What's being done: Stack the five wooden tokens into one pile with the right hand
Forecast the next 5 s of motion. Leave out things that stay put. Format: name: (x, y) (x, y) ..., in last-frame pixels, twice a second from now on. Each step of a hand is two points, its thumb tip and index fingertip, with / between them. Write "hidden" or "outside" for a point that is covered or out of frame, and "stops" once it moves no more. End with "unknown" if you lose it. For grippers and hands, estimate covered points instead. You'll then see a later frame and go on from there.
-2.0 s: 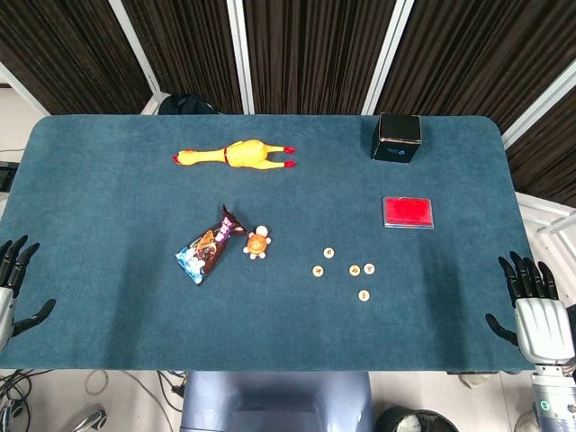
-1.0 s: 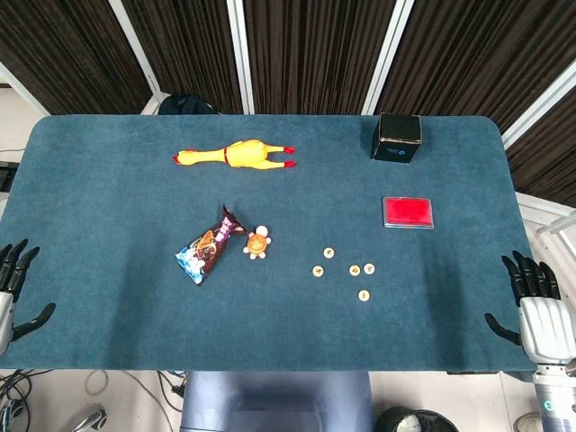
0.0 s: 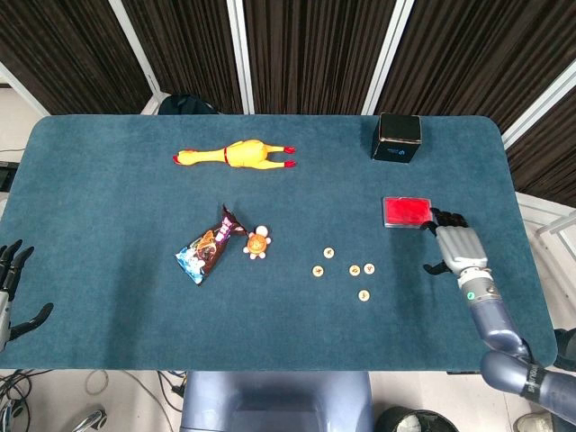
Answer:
round wooden token: (369, 268) (369, 268) (369, 268) (369, 268) (369, 268) (369, 268) (367, 269) (364, 266) (359, 267) stops
right robot hand: (425, 266)/(422, 227) (397, 274)/(394, 246) (383, 274)/(381, 250) (374, 277)/(372, 257) (373, 276)/(372, 260) (372, 276)/(370, 262) (370, 276)/(368, 263) (367, 274)/(366, 260) (362, 274)/(361, 261) stops

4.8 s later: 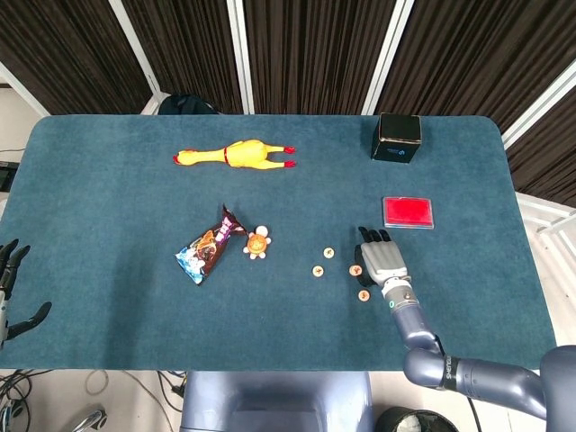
right robot hand: (359, 276)/(358, 264) (358, 276)/(356, 263) (357, 276)/(356, 263) (358, 276)/(356, 263) (358, 276)/(356, 261) (363, 276)/(358, 253) (383, 291)/(376, 264) (385, 310)/(379, 283) (377, 310)/(373, 285) (372, 307)/(369, 287) (369, 305)/(367, 288)

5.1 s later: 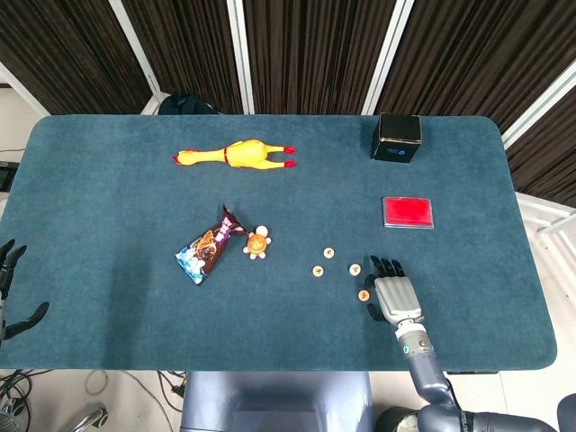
round wooden token: (364, 295) (363, 296) (362, 296) (361, 291) (362, 278) (362, 271) (359, 269) stops
right robot hand: (369, 305)/(366, 288) (367, 304)/(366, 289) (365, 303)/(364, 289) (364, 298)/(363, 285) (365, 286)/(364, 272) (364, 278)/(364, 264) (362, 276)/(362, 262) (360, 275)/(360, 262) (359, 275)/(359, 262) (358, 275)/(358, 261) (356, 275)/(353, 253)

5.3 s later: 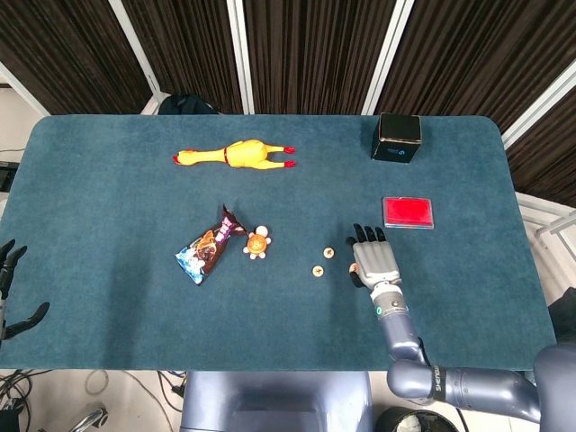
round wooden token: (328, 253) (328, 253) (328, 253) (328, 253) (326, 255) (324, 256) (321, 256) (323, 251) (340, 255) (358, 264) (359, 266)
right robot hand: (352, 274)/(348, 243) (341, 264)/(339, 235) (337, 262)/(335, 238) (333, 261)/(331, 245) (330, 262)/(329, 249) (327, 262)/(326, 250) (323, 263)/(323, 250) (324, 258)/(324, 245) (342, 262)/(341, 249) (360, 271)/(359, 258) (361, 273)/(360, 259)

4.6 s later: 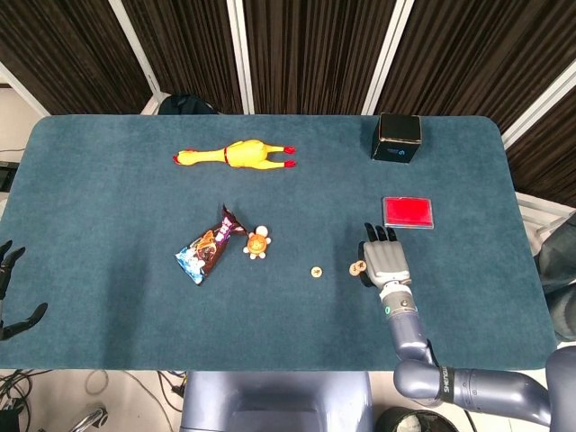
right robot hand: (363, 273)/(362, 259) (361, 274)/(360, 259) (356, 274)/(356, 260) (356, 274)/(356, 260) (357, 274)/(356, 260) (357, 275)/(356, 261) (357, 276)/(356, 260) (347, 275)/(343, 249) (331, 280)/(326, 252) (322, 289)/(317, 255) (318, 286)/(317, 258)

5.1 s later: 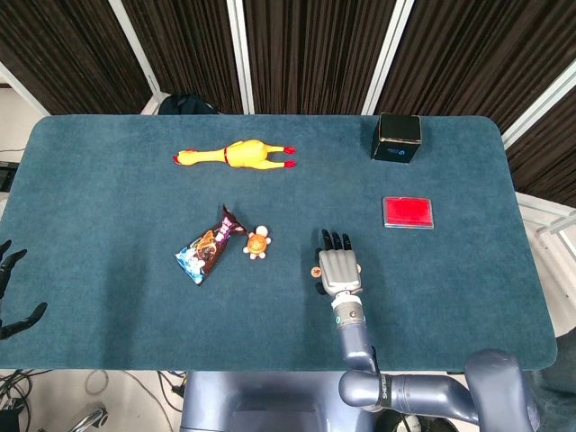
round wooden token: (316, 272) (316, 272) (316, 272) (314, 272) (313, 273) (312, 269) (328, 261) (349, 266) (352, 267) (356, 268) (358, 268)
right robot hand: (318, 284)/(318, 259) (318, 279)/(318, 265) (318, 278)/(318, 266) (316, 279)/(316, 266) (316, 279)/(316, 266) (315, 276)/(315, 263) (330, 268)/(331, 254) (351, 273)/(352, 260) (355, 275)/(355, 261) (358, 275)/(359, 261) (360, 275)/(361, 261)

